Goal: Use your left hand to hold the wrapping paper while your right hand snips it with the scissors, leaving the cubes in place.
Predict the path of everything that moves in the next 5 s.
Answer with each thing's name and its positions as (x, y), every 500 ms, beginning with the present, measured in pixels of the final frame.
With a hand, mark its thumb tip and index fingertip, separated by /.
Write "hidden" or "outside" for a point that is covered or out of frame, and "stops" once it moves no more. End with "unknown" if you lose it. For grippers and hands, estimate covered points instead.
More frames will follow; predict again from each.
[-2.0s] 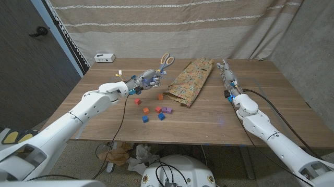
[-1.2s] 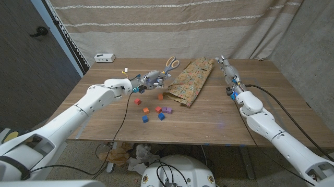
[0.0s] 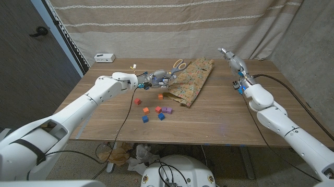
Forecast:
scissors with grey and yellow handles: (172, 71) (174, 71) (176, 72) (178, 74) (179, 75) (180, 75) (181, 75) stops
left robot hand: (171, 76)/(175, 76) (173, 76)/(178, 77) (174, 77)/(179, 79) (176, 78)/(181, 80) (177, 79)/(182, 81) (177, 79)/(182, 82) stops
right robot hand: (222, 52)/(219, 49) (219, 51)/(216, 48) (212, 52)/(209, 49) (207, 56)/(205, 52) (202, 59)/(201, 53) (199, 61)/(197, 54) (196, 63)/(194, 55) (193, 65)/(192, 57) (191, 67)/(189, 59) (190, 69)/(188, 60) (190, 69)/(188, 60)

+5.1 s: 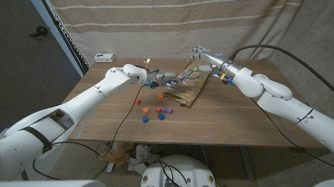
right robot hand: (189, 70)/(188, 60) (190, 71)/(188, 62) (190, 72)/(187, 63) (190, 73)/(188, 65) (191, 74)/(189, 66) (191, 75)/(190, 67) (190, 76)/(190, 68) (189, 77)/(189, 68) (189, 77)/(187, 69) (190, 78)/(186, 70) (192, 78)/(186, 70)

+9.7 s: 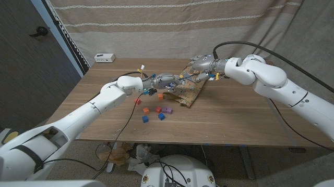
scissors with grey and yellow handles: (184, 77) (184, 76) (185, 76) (185, 76) (185, 76) (185, 76) (185, 76) (185, 75) (185, 74) (185, 72) (188, 69)
left robot hand: (178, 81)/(184, 83) (179, 81)/(184, 83) (179, 80)/(184, 82) (180, 80)/(184, 82) (180, 80)/(185, 82) (180, 79)/(185, 82) (180, 79)/(185, 82) (179, 78)/(185, 81) (180, 77)/(185, 77) (180, 76)/(185, 74) (176, 77)/(181, 70)
right robot hand: (196, 79)/(191, 71) (196, 79)/(191, 71) (196, 79)/(192, 70) (196, 79)/(191, 70) (195, 78)/(191, 70) (195, 78)/(191, 70) (195, 77)/(191, 70) (194, 77)/(190, 69) (194, 75)/(190, 68) (195, 74)/(191, 66) (198, 70)/(195, 63)

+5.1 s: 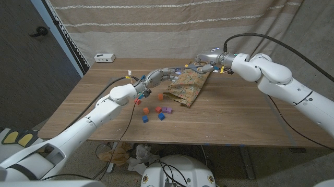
scissors with grey and yellow handles: (188, 68) (191, 63) (194, 58) (196, 55) (199, 53) (200, 54) (200, 57) (200, 59) (201, 60) stops
left robot hand: (175, 77)/(181, 70) (168, 75)/(175, 65) (166, 73)/(172, 63) (165, 72)/(171, 61) (164, 71)/(170, 60) (164, 71)/(169, 61) stops
right robot hand: (199, 70)/(196, 62) (201, 67)/(199, 60) (205, 65)/(202, 58) (207, 64)/(205, 58) (209, 64)/(206, 59) (208, 65)/(204, 63) (206, 66)/(202, 68) (205, 66)/(202, 70) (205, 66)/(203, 71) stops

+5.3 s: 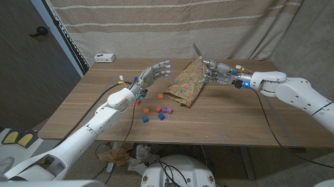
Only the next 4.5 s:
scissors with grey and yellow handles: (202, 60) (205, 59) (207, 58) stops
left robot hand: (162, 73)/(169, 61) (159, 72)/(165, 61) (156, 69)/(160, 63) (156, 69)/(159, 66) (159, 75)/(162, 69) (162, 79)/(165, 71) (165, 81)/(167, 72) (168, 85)/(168, 74) (168, 88)/(169, 76) (168, 89)/(171, 75)
right robot hand: (205, 62)/(205, 72) (206, 60)/(205, 72) (210, 59)/(206, 71) (212, 59)/(208, 70) stops

